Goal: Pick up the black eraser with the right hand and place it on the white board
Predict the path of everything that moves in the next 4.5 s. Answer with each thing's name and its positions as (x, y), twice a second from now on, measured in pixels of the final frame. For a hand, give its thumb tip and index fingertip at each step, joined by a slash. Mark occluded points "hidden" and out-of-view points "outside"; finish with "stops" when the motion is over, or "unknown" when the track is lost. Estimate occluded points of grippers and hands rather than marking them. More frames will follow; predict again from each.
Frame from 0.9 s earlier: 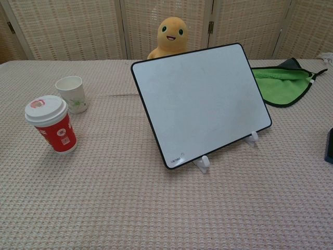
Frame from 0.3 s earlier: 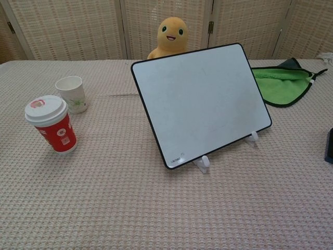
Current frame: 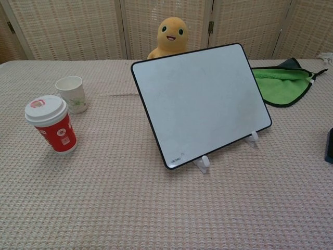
black eraser with blue base: (330, 147) (330, 147) (330, 147) (332, 149) (332, 147) (309, 117) (258, 87) (235, 85) (223, 84) (222, 84)
right robot hand: outside outside (332, 156)/(332, 128) (332, 160)/(332, 133) (332, 159)/(332, 131) (316, 129)/(310, 95) (269, 101)/(260, 64) (244, 96)/(235, 62) (235, 96)/(219, 52) (264, 108)/(244, 49)

